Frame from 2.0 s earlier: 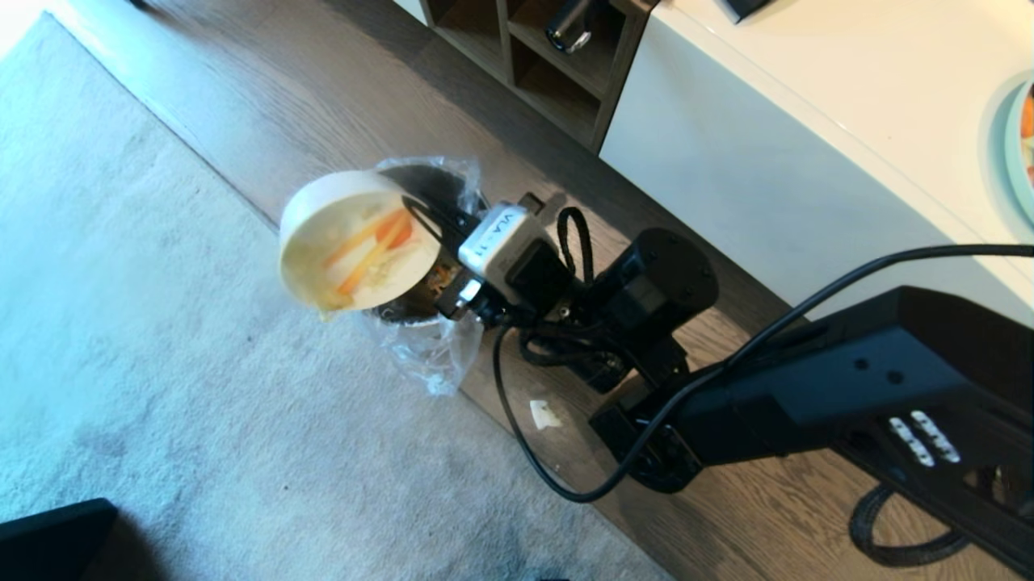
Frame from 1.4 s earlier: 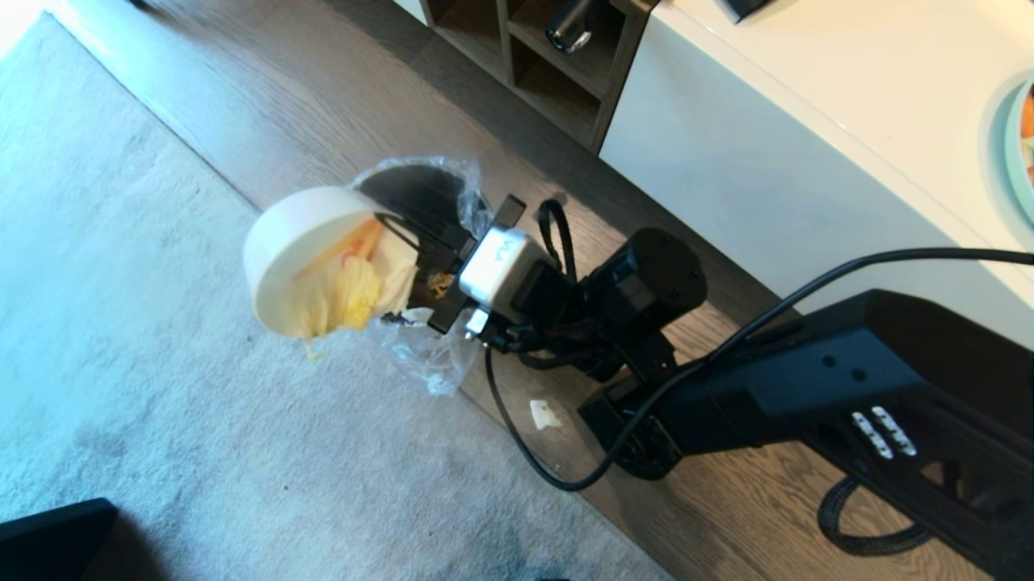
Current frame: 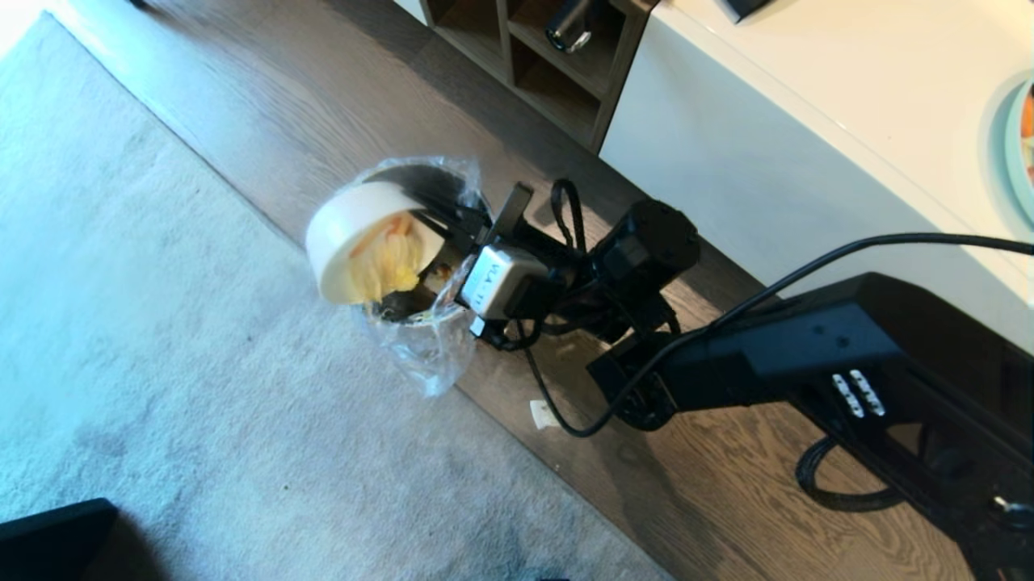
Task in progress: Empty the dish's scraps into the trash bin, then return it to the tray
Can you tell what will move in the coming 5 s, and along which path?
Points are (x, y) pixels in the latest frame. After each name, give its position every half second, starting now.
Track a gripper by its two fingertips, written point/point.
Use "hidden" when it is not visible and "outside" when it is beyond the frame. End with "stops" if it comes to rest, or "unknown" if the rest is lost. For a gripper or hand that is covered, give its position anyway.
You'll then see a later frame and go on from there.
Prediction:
white bowl: (376, 244) (387, 179) (369, 147) (323, 154) (278, 167) (228, 138) (175, 93) (126, 55) (89, 46) (58, 47) (66, 81)
food scraps (lettuce, carrots and fries): (385, 258) (395, 201) (380, 174) (343, 182) (304, 196) (258, 173) (209, 135) (159, 104) (118, 102) (113, 110) hidden
robot's right gripper: (401, 197)/(402, 194) (415, 136)/(417, 134) (404, 102)/(406, 99) (364, 104)/(367, 100) (329, 121)/(331, 117) (300, 54)/(302, 49) outside outside outside outside outside

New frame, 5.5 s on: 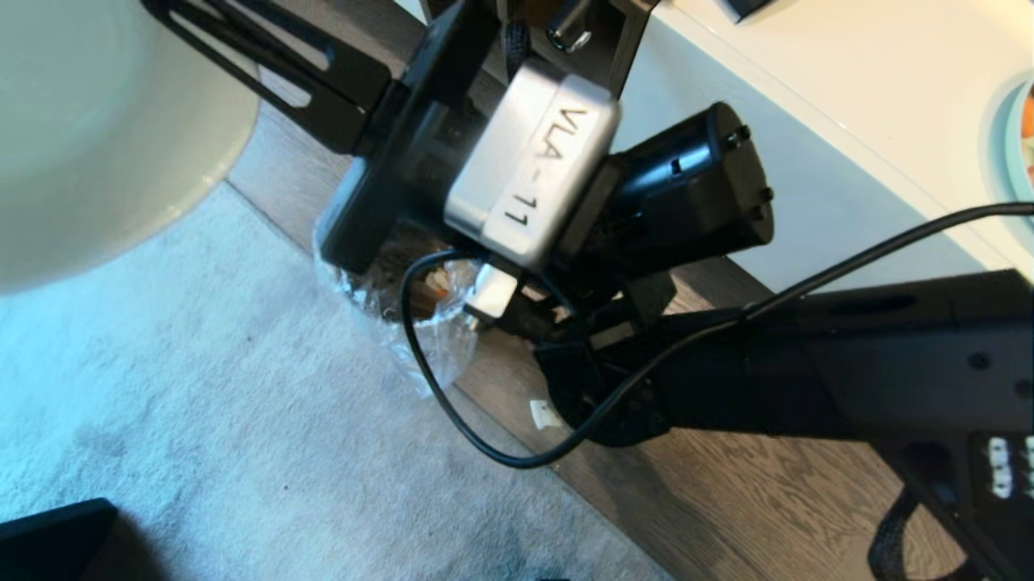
white bowl: (73, 113) (268, 210) (455, 244) (642, 278) (773, 376) (860, 496) (931, 550) (970, 571) stops
robot's right gripper: outside (421, 123)/(424, 119) (618, 158)/(620, 156) (737, 200)/(738, 199) (814, 349)/(815, 348) (913, 474)/(915, 474) (1010, 573)/(1013, 572) outside outside stops

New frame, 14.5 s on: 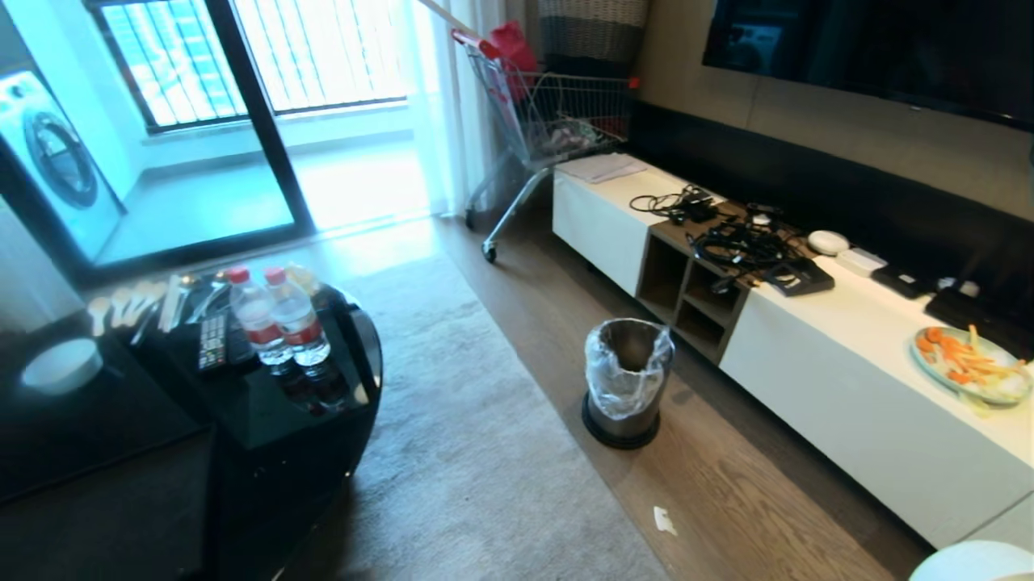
white bowl: (979, 571) (979, 571) (979, 571) (979, 571) (979, 571) (979, 571) (979, 571) (979, 571) (983, 571) (1000, 565) (985, 526)

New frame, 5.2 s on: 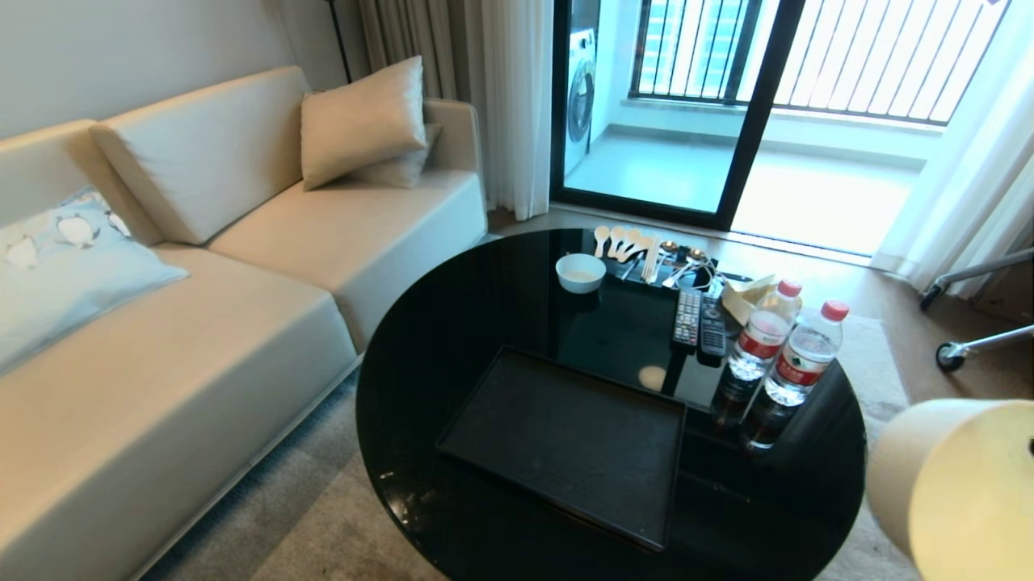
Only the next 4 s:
white bowl: (973, 507) (814, 444) (705, 413) (632, 400) (613, 404) (608, 418) (607, 424) stops
robot's right gripper: outside (840, 372)/(841, 370) (717, 376)/(718, 375) (664, 382)/(665, 382) (644, 394)/(646, 393) (641, 410)/(642, 410) (640, 418)/(641, 418) (638, 417)/(639, 417) (621, 414)/(655, 413)

